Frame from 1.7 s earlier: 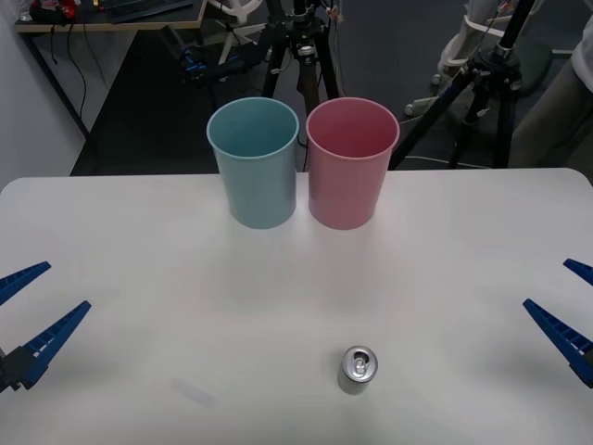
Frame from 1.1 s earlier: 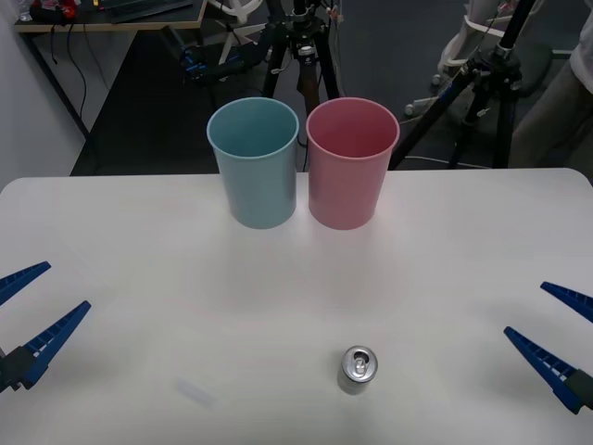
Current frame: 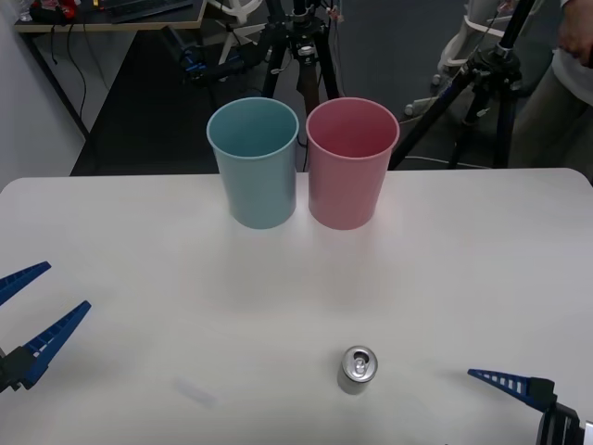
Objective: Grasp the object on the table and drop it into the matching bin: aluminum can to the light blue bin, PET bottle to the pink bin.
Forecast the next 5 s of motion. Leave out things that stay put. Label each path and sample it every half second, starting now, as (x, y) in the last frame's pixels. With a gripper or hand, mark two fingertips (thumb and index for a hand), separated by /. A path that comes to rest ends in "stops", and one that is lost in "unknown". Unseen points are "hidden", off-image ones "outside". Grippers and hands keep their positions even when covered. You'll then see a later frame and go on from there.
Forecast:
aluminum can: (357, 370) (357, 370) (357, 370) (357, 370) (357, 370) (356, 370) (352, 368) (349, 366) (353, 356) (367, 318) (369, 245)
hand on the left: (587, 53)/(584, 64) (575, 48)/(570, 61) (564, 44)/(558, 59) (557, 40)/(550, 54) (550, 37)/(541, 52) (546, 35)/(537, 51) (545, 35)/(536, 50) (547, 32)/(538, 47) (554, 19)/(545, 33) (561, 6)/(552, 19) outside
hand on the right: outside outside outside (591, 46)/(581, 57) (584, 42)/(571, 54) (581, 40)/(568, 52) (581, 40)/(568, 52) (583, 39)/(570, 51) (588, 30)/(578, 42) (591, 20)/(586, 32) outside
robot's right gripper: outside/(474, 377) (412, 418)/(439, 357) (380, 416)/(407, 356) (359, 407)/(386, 348) (332, 396)/(361, 340) (319, 389)/(348, 334) (322, 381)/(342, 343) (331, 364)/(333, 359) (336, 355)/(338, 350) (345, 317)/(348, 312) (350, 233)/(354, 229)

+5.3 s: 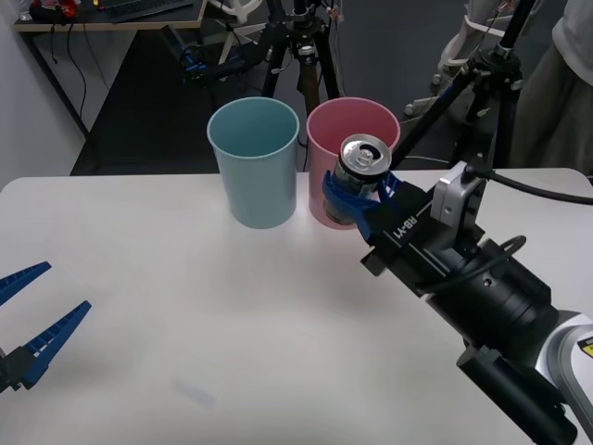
aluminum can: (356, 180) (325, 122) (291, 85) (264, 71) (253, 67) (251, 83) hidden hidden hidden hidden hidden
robot's right gripper: (336, 167)/(341, 164) (310, 109)/(315, 106) (275, 72)/(279, 70) (248, 57)/(253, 56) (242, 55)/(246, 54) (225, 60)/(259, 48) (208, 68)/(264, 45) (219, 78)/(276, 53) (268, 141)/(323, 107) (348, 213)/(392, 166) (436, 277)/(474, 226)

